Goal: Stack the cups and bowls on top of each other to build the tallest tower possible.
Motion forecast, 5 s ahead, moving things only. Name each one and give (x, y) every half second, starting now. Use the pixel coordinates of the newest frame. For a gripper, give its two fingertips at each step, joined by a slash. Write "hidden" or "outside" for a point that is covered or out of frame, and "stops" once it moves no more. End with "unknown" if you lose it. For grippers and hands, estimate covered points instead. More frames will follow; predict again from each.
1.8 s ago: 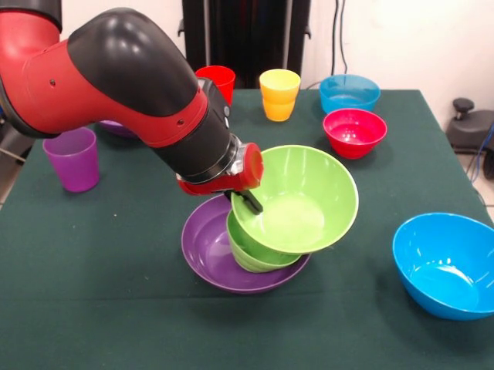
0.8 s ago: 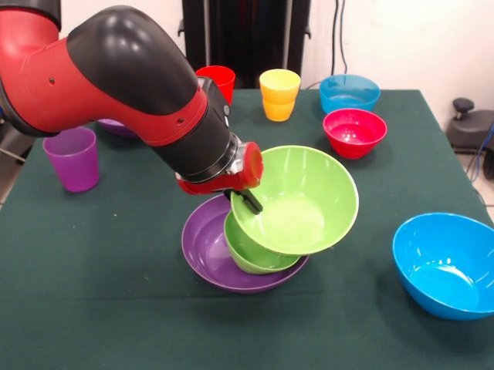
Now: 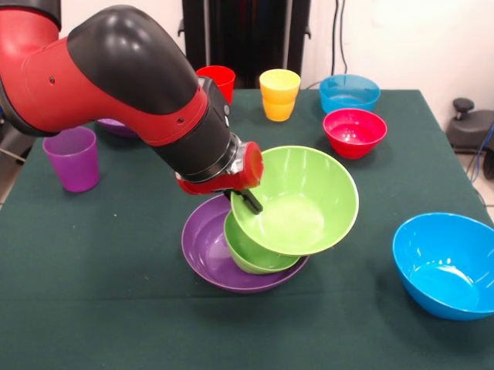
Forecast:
large green bowl: (295, 201) (292, 201) (283, 202) (270, 203) (263, 206) (259, 211) stops
gripper: (254, 212)/(254, 212) (254, 212)/(254, 212) (246, 209)/(246, 209) (233, 207)/(233, 207) (226, 208)/(226, 208) (227, 208)/(220, 208) (237, 207)/(212, 209) (237, 207)/(212, 208) (240, 185)/(213, 188) (226, 150)/(196, 154) (217, 125)/(186, 129)

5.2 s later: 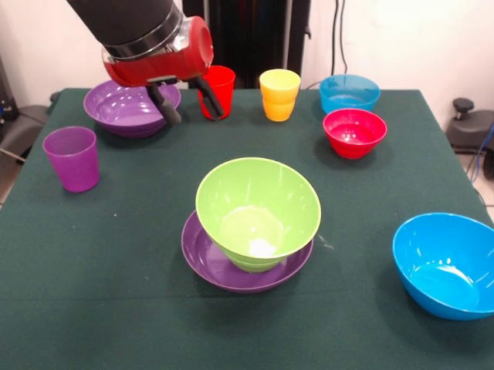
shallow purple bowl: (132, 106) (132, 106) (132, 106) (132, 106) (132, 106) (132, 106) (132, 106) (134, 105) (130, 106) (107, 106) (86, 99)
gripper: (214, 118)/(183, 122) (187, 122)/(156, 125) (127, 138)/(96, 137) (109, 76)/(80, 72) outside (169, 14)/(147, 3) (199, 73)/(181, 66) (197, 101)/(179, 93) (189, 119)/(173, 111) (158, 118)/(144, 110) (120, 99)/(108, 90)

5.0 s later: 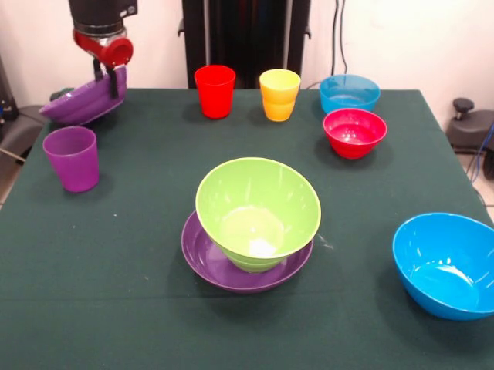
shallow purple bowl: (86, 99) (85, 100) (95, 105) (100, 81) (113, 35) (128, 8) (212, 62) (264, 124) (262, 133) (240, 130) (217, 139)
gripper: (121, 100)/(108, 90) (112, 97)/(112, 97) (120, 105)/(120, 105) (126, 84)/(126, 84) (141, 17)/(141, 17) outside (265, 54)/(265, 54) (325, 119)/(325, 119) (324, 129)/(324, 129) (298, 125)/(298, 125) (275, 120)/(275, 120)

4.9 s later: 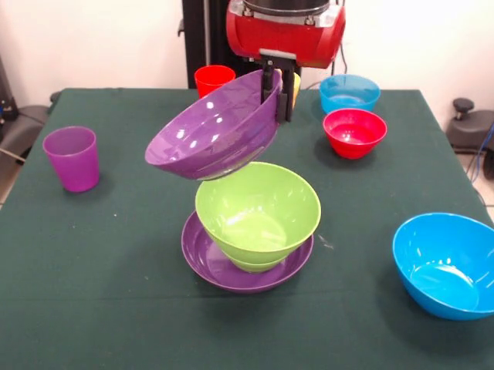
large green bowl: (258, 212) (259, 213) (280, 199) (276, 191) (276, 195) (271, 209) (260, 218) (263, 214) stops
small green bowl: (255, 238) (256, 238) (267, 235) (266, 229) (268, 232) (266, 238) (260, 241) stops
shallow purple bowl: (216, 127) (221, 185) (187, 298) (173, 345) stops
gripper: (277, 120)/(277, 120) (283, 129)/(276, 128) (309, 141)/(269, 133) (319, 144)/(280, 137) (319, 144)/(279, 137) (323, 193)/(281, 184) (288, 317)/(244, 303) outside/(207, 359) outside (251, 368)/(212, 357) (264, 332)/(227, 324)

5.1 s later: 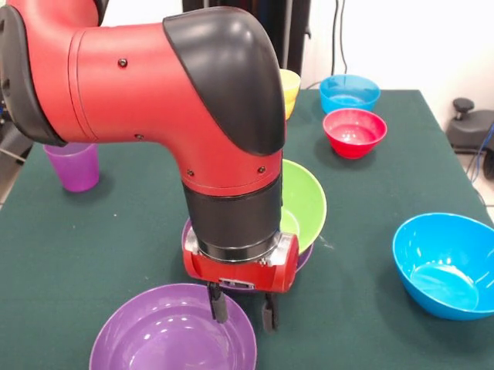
shallow purple bowl: (173, 345) (173, 345) (162, 342) (154, 349) (149, 359) (146, 364) (141, 359) (114, 324) (88, 289) (111, 271) (141, 246)
gripper: (265, 329)/(228, 321) (266, 334)/(231, 328) (257, 365)/(223, 360) outside outside outside outside (186, 314)/(186, 314) (158, 272)/(158, 272) (168, 268)/(168, 268) (229, 194)/(229, 194)

